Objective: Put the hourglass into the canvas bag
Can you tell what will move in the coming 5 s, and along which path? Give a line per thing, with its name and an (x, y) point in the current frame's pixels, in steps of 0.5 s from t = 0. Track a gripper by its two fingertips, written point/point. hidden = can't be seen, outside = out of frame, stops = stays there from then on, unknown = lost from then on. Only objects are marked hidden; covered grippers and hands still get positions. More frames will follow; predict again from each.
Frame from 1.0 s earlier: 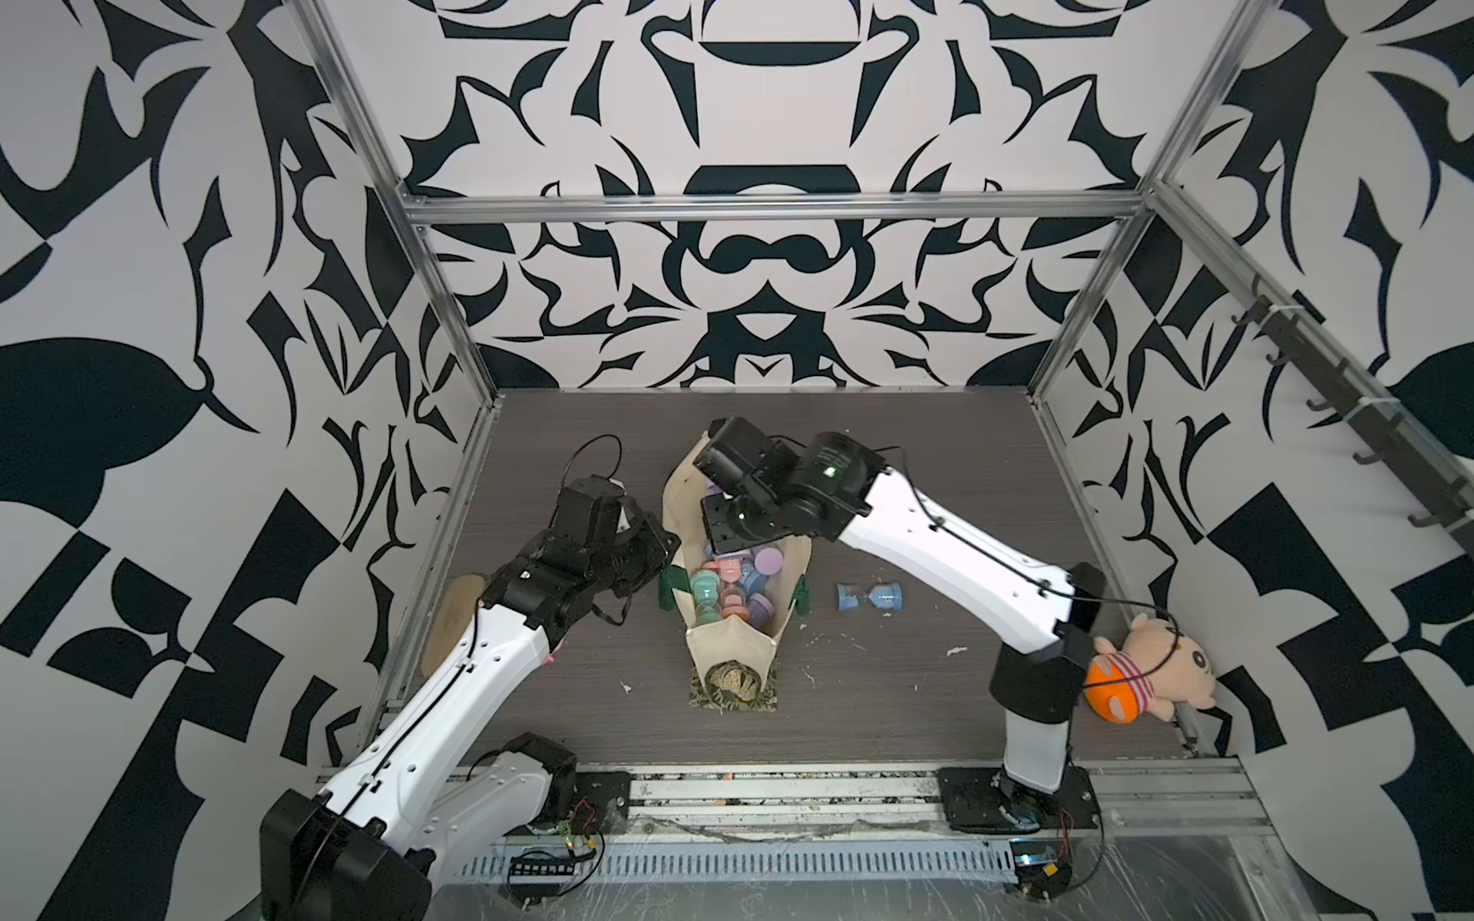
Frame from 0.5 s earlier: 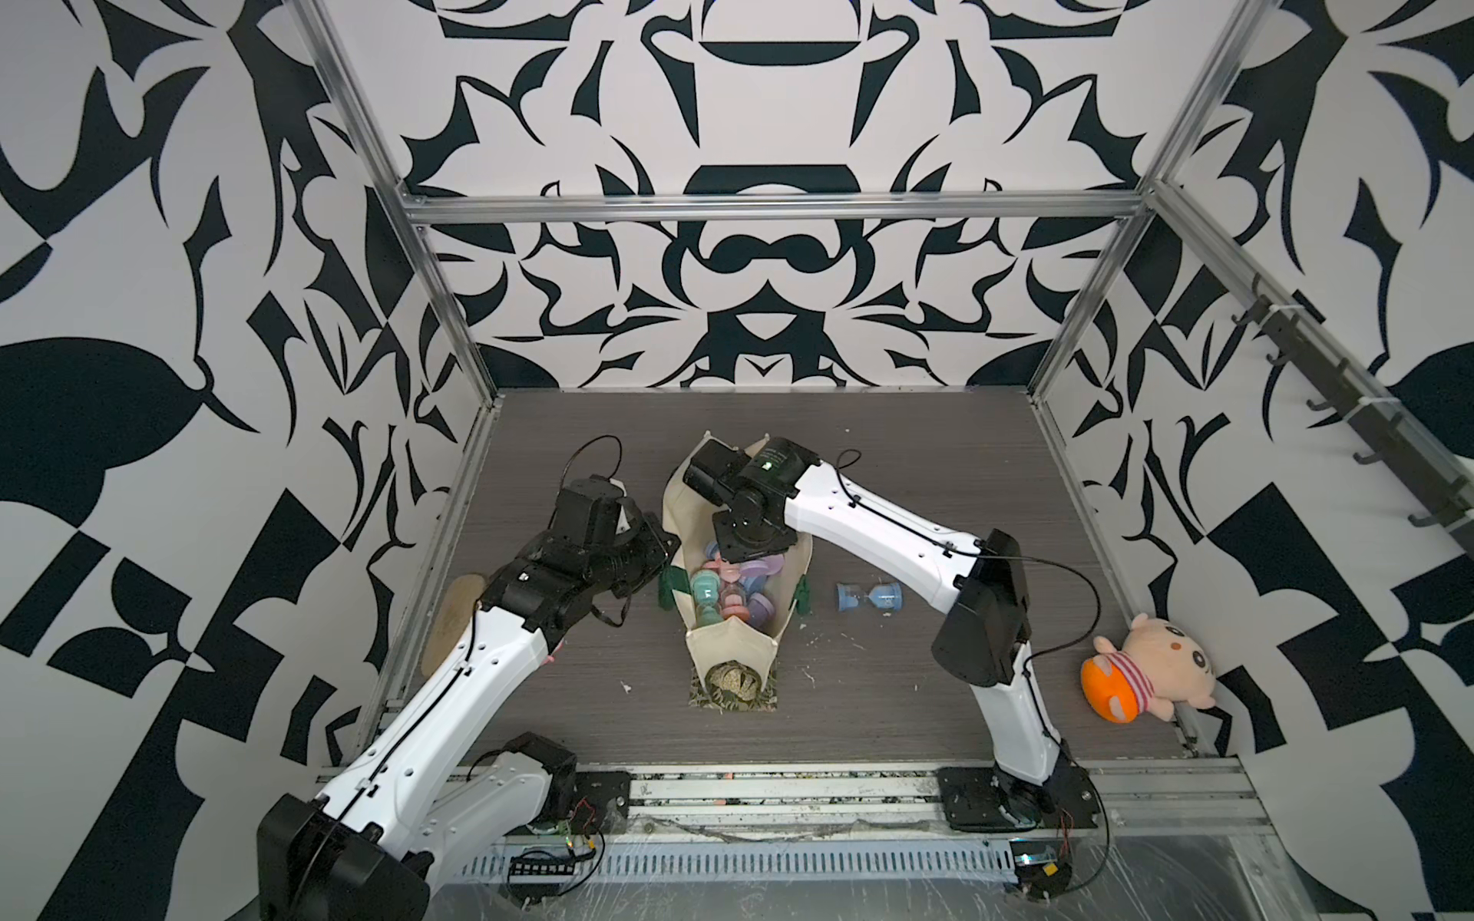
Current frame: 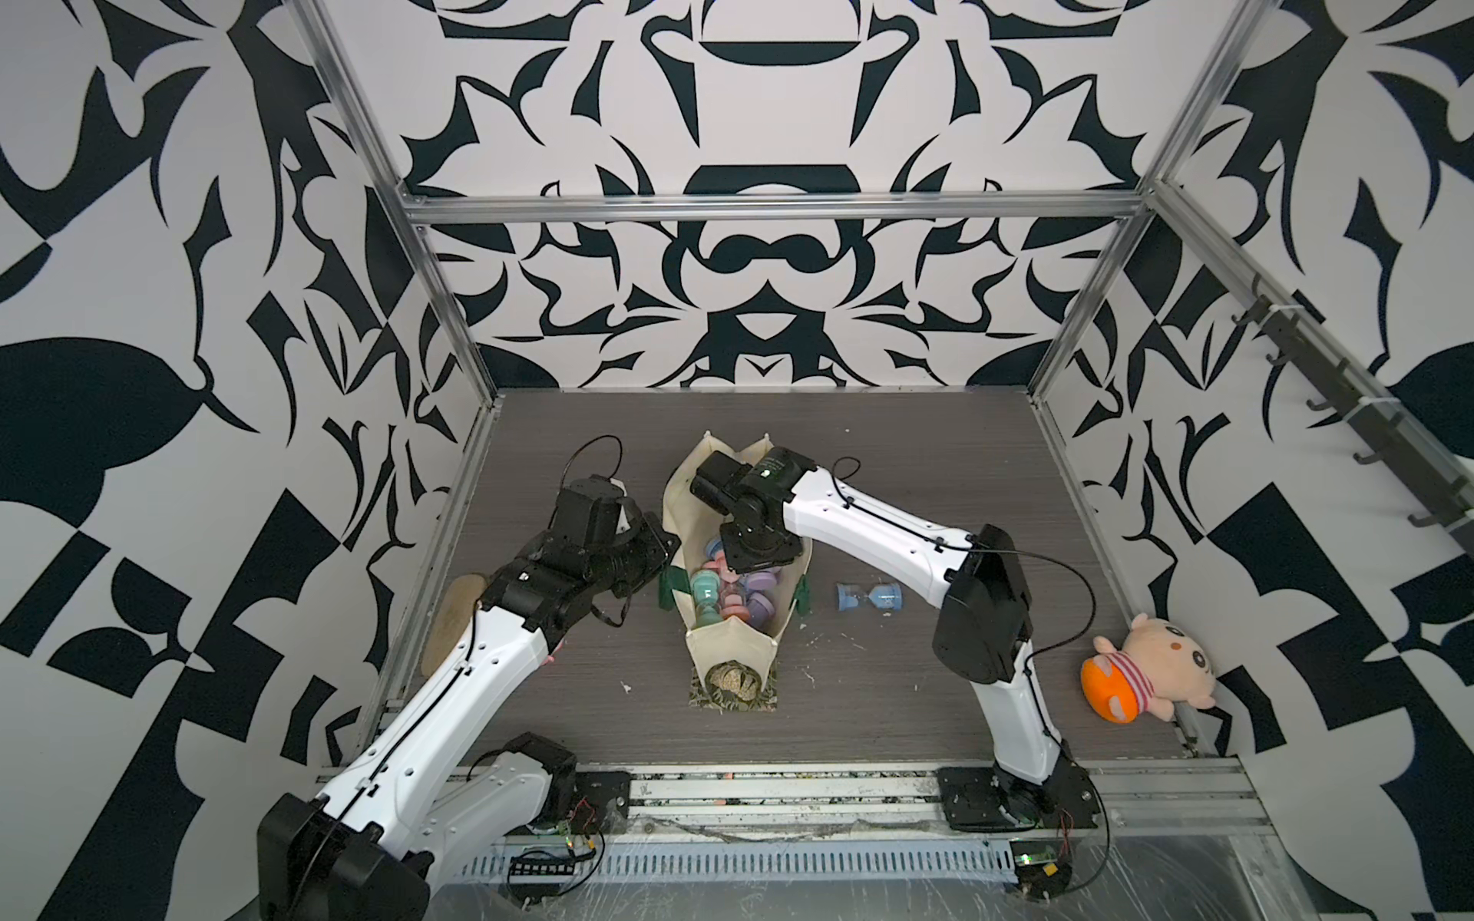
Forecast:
blue hourglass: (868, 596) (868, 596) (868, 596) (868, 596) (868, 596) (868, 596) (861, 596) (857, 606) (866, 596) (848, 472) hidden
right gripper: (735, 569)/(769, 562) (721, 551)/(756, 546) (765, 527)/(760, 486) (868, 527)/(868, 488) (861, 585)/(887, 596) (852, 587)/(879, 604) (848, 587)/(873, 608) (845, 594)/(871, 612) (852, 587)/(877, 606) (821, 500)/(842, 506) (745, 570)/(770, 570)

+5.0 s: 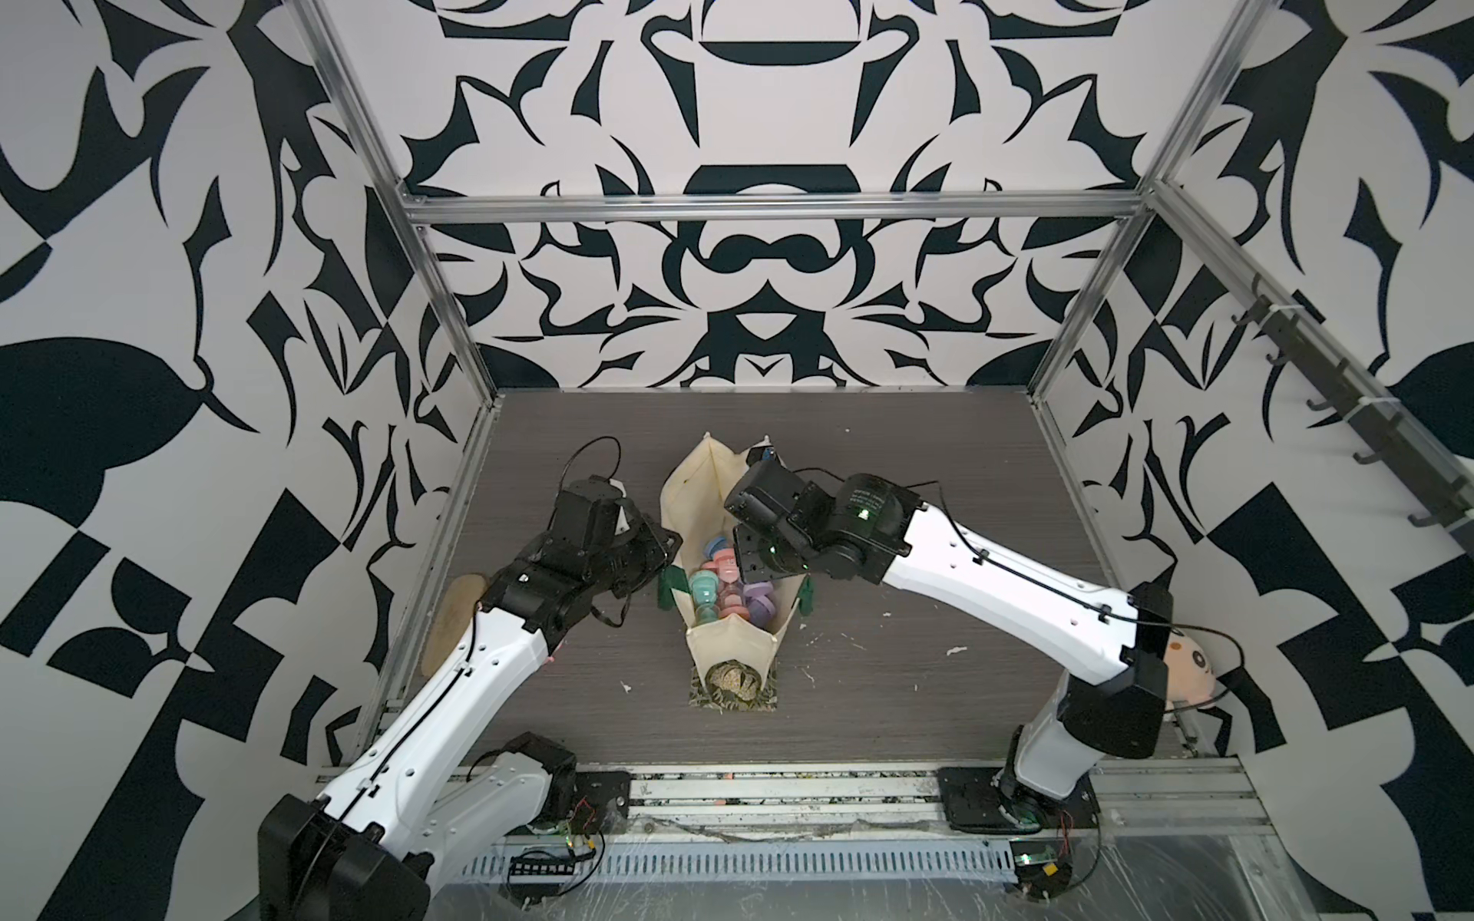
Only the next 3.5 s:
left gripper: (682, 536)/(677, 548) (682, 536)/(677, 548) (681, 525)/(678, 540) (675, 482)/(679, 509) (601, 505)/(617, 522) (565, 524)/(581, 547) (570, 519)/(588, 549) (574, 516)/(592, 548)
right gripper: (746, 569)/(771, 569) (731, 588)/(756, 591) (752, 582)/(774, 579) (852, 533)/(854, 492) (933, 547)/(956, 533) (942, 565)/(949, 543) (931, 564)/(937, 535) (926, 562)/(932, 532)

